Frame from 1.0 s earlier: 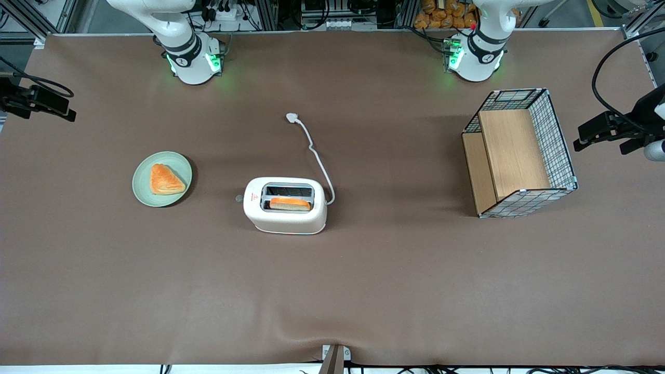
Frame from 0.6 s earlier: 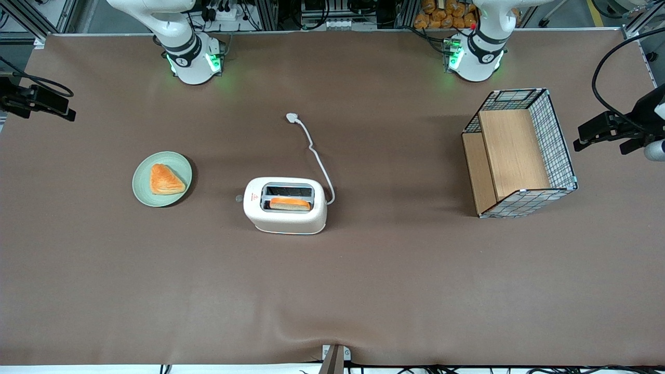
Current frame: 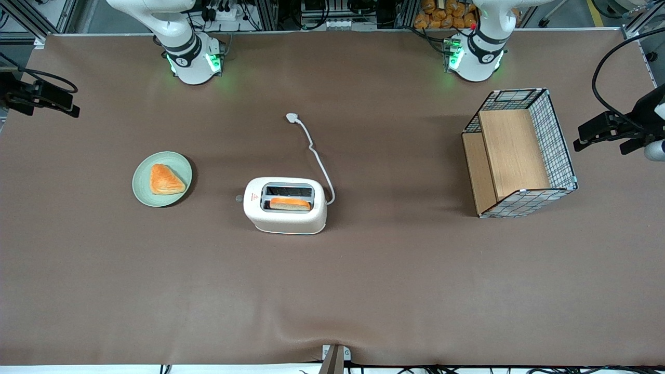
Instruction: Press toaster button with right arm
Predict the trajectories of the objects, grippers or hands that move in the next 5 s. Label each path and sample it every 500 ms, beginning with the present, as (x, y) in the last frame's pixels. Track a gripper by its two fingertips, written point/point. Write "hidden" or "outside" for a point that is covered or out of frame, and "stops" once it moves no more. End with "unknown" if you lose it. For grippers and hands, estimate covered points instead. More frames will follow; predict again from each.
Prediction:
gripper: (35, 112)/(77, 113) (62, 116)/(100, 115) (110, 135)/(143, 132) (153, 154)/(175, 150) (202, 181)/(202, 181) (230, 194)/(230, 194) (238, 194)/(238, 194) (237, 196)/(237, 196) stops

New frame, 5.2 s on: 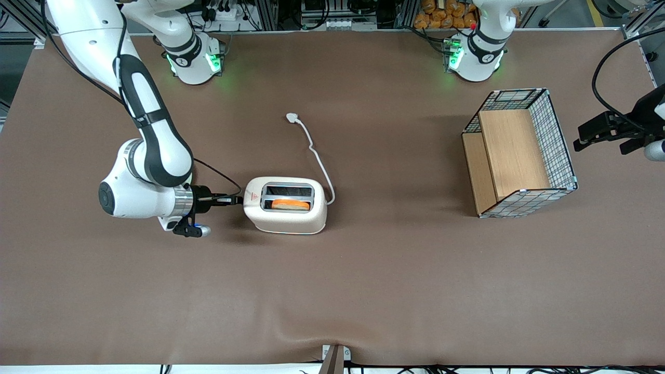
gripper: (241, 200)/(241, 200) (242, 200)/(242, 200) (242, 201)/(242, 201) (243, 200)/(243, 200) (238, 199)/(238, 199) (197, 202)/(201, 202) (136, 202)/(163, 200) (85, 181)/(120, 178) (63, 159)/(98, 158) (51, 142)/(89, 141) (44, 137)/(82, 139)

